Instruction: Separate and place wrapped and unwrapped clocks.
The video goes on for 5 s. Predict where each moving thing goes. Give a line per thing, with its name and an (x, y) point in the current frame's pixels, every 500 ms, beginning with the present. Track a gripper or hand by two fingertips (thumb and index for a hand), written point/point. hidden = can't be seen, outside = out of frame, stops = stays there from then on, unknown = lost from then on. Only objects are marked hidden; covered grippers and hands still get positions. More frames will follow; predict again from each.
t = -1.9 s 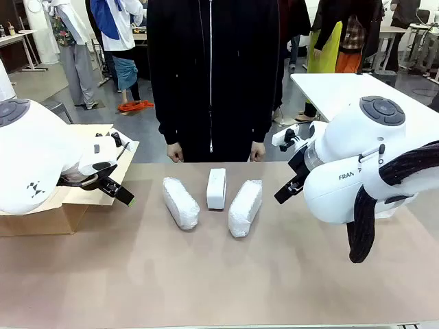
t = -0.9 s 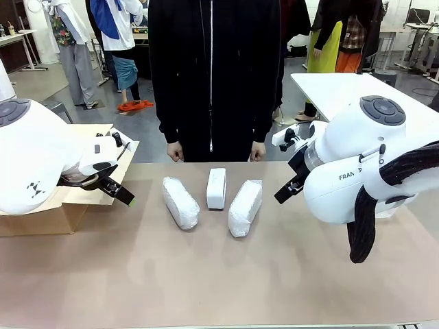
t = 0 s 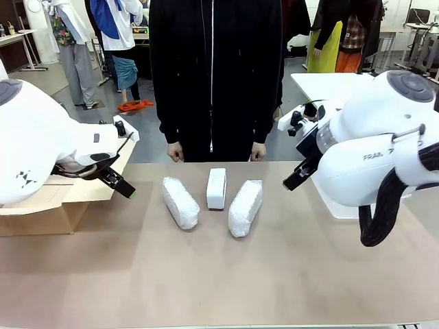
hand on the left: (183, 161)/(177, 161) (183, 161)/(176, 161) (181, 161)/(175, 161) (182, 161)/(175, 161) (182, 161)/(176, 161) (182, 161)/(175, 161) (181, 160)/(175, 160) (179, 123)/(173, 125) (177, 138)/(167, 157) (178, 145)/(169, 167) (179, 144)/(169, 166)
hand on the right: (252, 160)/(257, 161) (251, 161)/(257, 161) (250, 161)/(256, 161) (250, 161)/(256, 161) (250, 161)/(256, 161) (250, 161)/(256, 161) (250, 160)/(256, 160) (249, 160)/(255, 160) (253, 158)/(258, 158) (261, 156)/(265, 156) (263, 156)/(268, 156)
robot's left gripper: (131, 195)/(110, 177) (107, 177)/(92, 153) (69, 167)/(65, 140) (49, 183)/(53, 154) (38, 169)/(46, 140) stops
robot's right gripper: (306, 166)/(286, 185) (326, 150)/(312, 172) (337, 150)/(334, 175) (327, 137)/(333, 160) (319, 146)/(326, 165) stops

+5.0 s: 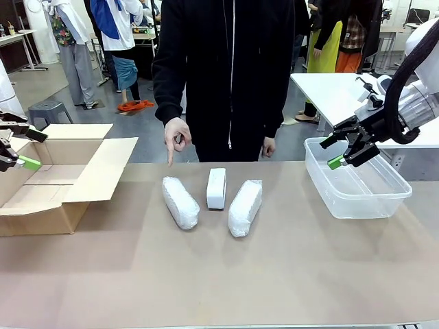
hand on the left: (179, 144)/(169, 166) (178, 140)/(169, 162) (175, 137)/(167, 158) (177, 138)/(171, 160) (174, 136)/(169, 157) (175, 137)/(170, 158) stops
hand on the right: (263, 156)/(268, 156) (257, 158)/(262, 158) (252, 158)/(258, 159) (252, 157)/(259, 158) (250, 158)/(257, 158) stops
robot's left gripper: (37, 167)/(44, 140) (37, 167)/(45, 140) (42, 167)/(49, 141) (56, 166)/(59, 142) (79, 167)/(74, 146) (101, 171)/(97, 147) (123, 172)/(127, 146) (129, 181)/(147, 156) (143, 189)/(164, 167) (152, 203)/(175, 183) (159, 204)/(182, 185)

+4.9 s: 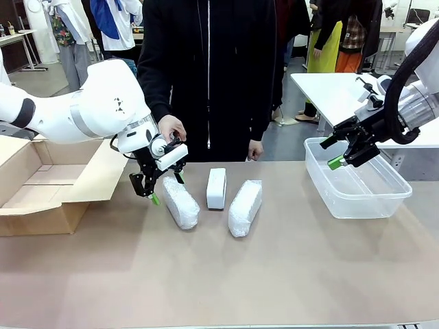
robot's left gripper: (158, 203)/(181, 184) (161, 207)/(185, 188) (166, 204)/(189, 186) (169, 204)/(191, 185) (172, 204)/(194, 185) (169, 202)/(190, 184) (168, 204)/(189, 185) (167, 206)/(187, 188) (172, 205)/(185, 194) (178, 201)/(180, 199) (177, 200)/(186, 190)

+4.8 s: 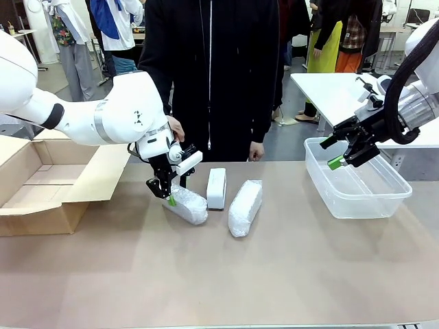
white bubble-wrapped clock: (184, 203) (175, 192) (166, 181) (161, 174) (160, 173) (160, 173) (160, 173) (160, 173) (149, 169) (126, 161) (87, 154)
hand on the left: (176, 141)/(172, 161) (177, 145)/(172, 159) (178, 150)/(173, 156) (180, 153)/(174, 155) stops
robot's left gripper: (173, 204)/(185, 193) (181, 189)/(185, 185) (164, 178)/(169, 171) (154, 173)/(159, 166) (152, 176)/(161, 163) (152, 176)/(161, 163) (152, 176)/(161, 163) (152, 176)/(161, 163) (147, 170)/(153, 157) (126, 166)/(124, 155) (92, 154)/(84, 145)

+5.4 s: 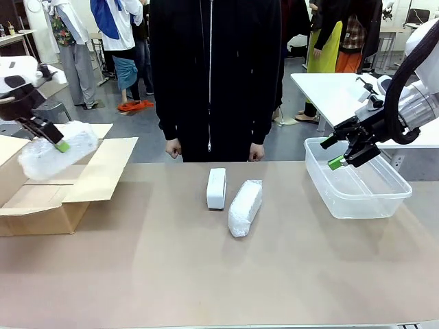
white bubble-wrapped clock: (58, 151) (39, 157) (21, 164) (18, 164) (24, 172) (34, 182) (43, 191) stops
robot's left gripper: (65, 150)/(53, 143) (42, 156)/(29, 151) (27, 165)/(11, 158) (26, 164)/(9, 158) (39, 174)/(22, 170) (46, 183)/(30, 180) (49, 183)/(26, 178) (50, 182)/(25, 176) (42, 182)/(17, 177) (39, 170)/(13, 162) (37, 164)/(9, 155)

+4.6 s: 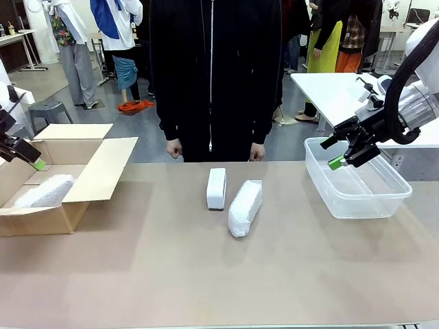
robot's left gripper: (39, 168)/(12, 160) (36, 164)/(9, 154) (36, 164)/(9, 154) (36, 164)/(9, 154) (36, 164)/(9, 154) (36, 164)/(9, 154) (34, 162)/(7, 152) (19, 164)/(3, 145) (14, 169)/(14, 143) (11, 165)/(23, 141) (11, 150)/(32, 128)

